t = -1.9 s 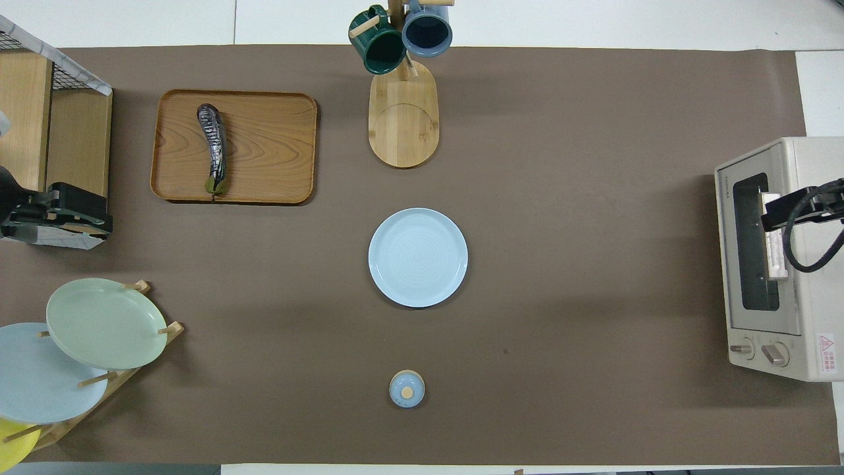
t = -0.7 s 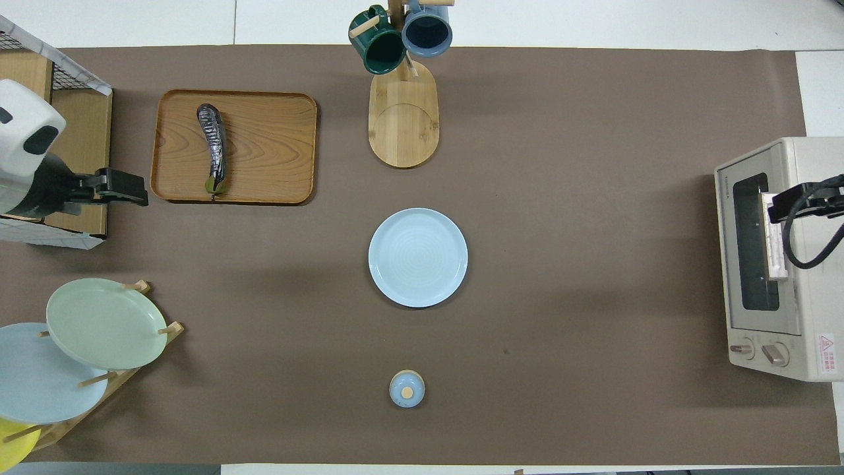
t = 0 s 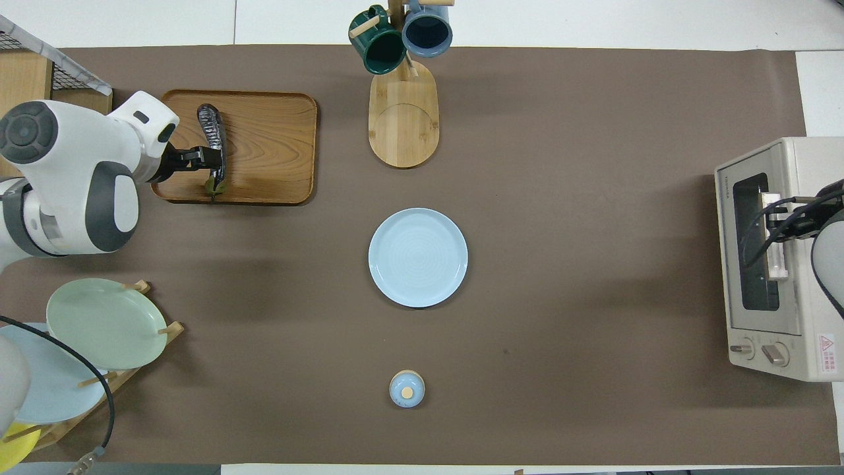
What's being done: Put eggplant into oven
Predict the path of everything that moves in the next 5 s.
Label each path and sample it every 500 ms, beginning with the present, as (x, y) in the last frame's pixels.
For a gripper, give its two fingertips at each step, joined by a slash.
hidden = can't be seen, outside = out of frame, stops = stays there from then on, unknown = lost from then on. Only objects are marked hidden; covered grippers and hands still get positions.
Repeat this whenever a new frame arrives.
purple eggplant: (214, 149) (214, 149) (214, 149) (225, 154) (305, 201) (403, 256) (413, 260) (413, 260) hidden (413, 260) (413, 260)
oven door with glass window: (758, 240) (757, 240) (738, 240) (702, 245) (686, 247) stops
robot's left gripper: (214, 160)/(168, 167) (237, 158)/(193, 163) (231, 160)/(207, 162) (221, 157)/(208, 159) (319, 209)/(305, 212) (423, 268)/(409, 271) (433, 263)/(407, 268) (351, 219)/(299, 231) (215, 192)/(164, 197) (178, 186)/(122, 191) (98, 217)/(26, 222)
robot's right gripper: (774, 235)/(774, 235) (774, 242)/(774, 242) (733, 242)/(733, 242) (655, 240)/(654, 240) (634, 242)/(634, 242) (611, 229)/(611, 229) (606, 225)/(605, 225) (549, 221)/(539, 220) (374, 246)/(366, 245) (367, 247)/(356, 248) (375, 259)/(364, 260)

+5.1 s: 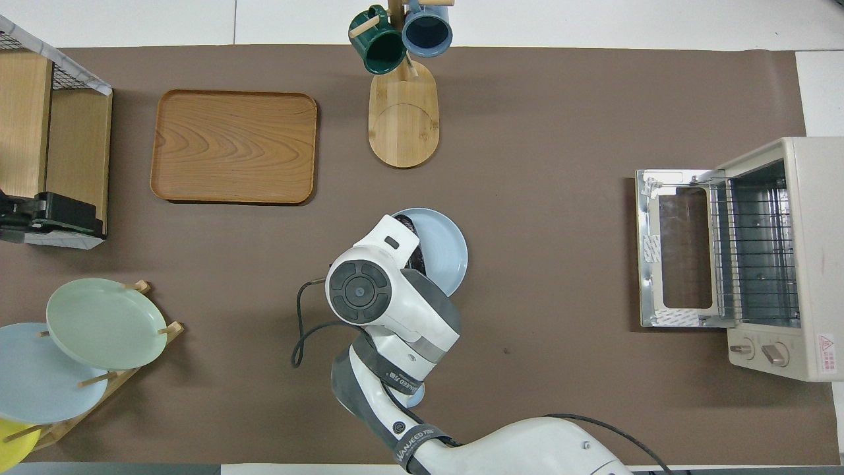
purple eggplant: (413, 260) (413, 263) (450, 256) hidden hidden hidden hidden hidden hidden hidden hidden
light blue plate: (418, 257) (418, 261) (451, 259) hidden hidden (756, 249) (749, 250) hidden (757, 255) stops
robot's left gripper: (93, 226)/(19, 231) (115, 221)/(45, 225) (112, 220)/(40, 224) stops
robot's right gripper: (376, 260)/(365, 261) (371, 268)/(366, 269) (402, 263)/(401, 263) (559, 242)/(558, 242) (673, 252)/(671, 252) (706, 255)/(704, 255) (715, 256)/(701, 257) (679, 238)/(667, 240) (619, 244)/(619, 244) (622, 249)/(621, 249) (631, 251)/(630, 251)

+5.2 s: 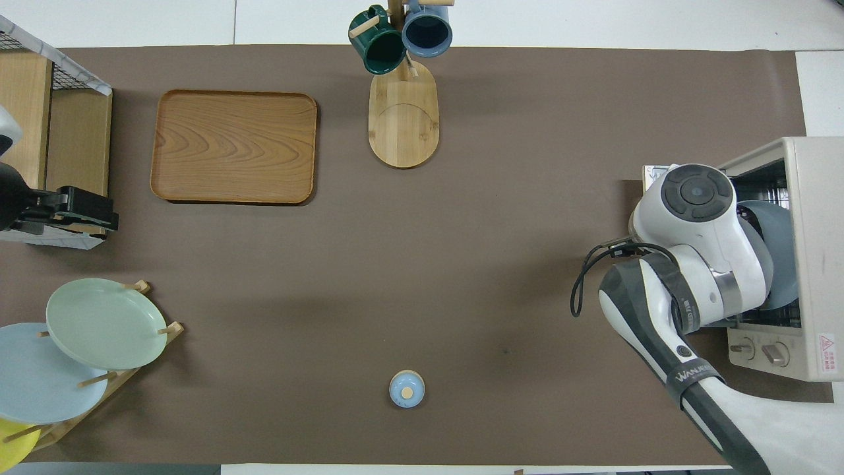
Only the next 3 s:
light blue plate: (757, 255) hidden (796, 253) stops
oven door with glass window: (686, 247) (733, 242) (757, 240) stops
robot's right gripper: (637, 248)/(636, 248) (725, 230)/(721, 232) (801, 225)/(783, 231) outside/(814, 227) outside/(797, 236) outside/(798, 227) outside/(796, 223)

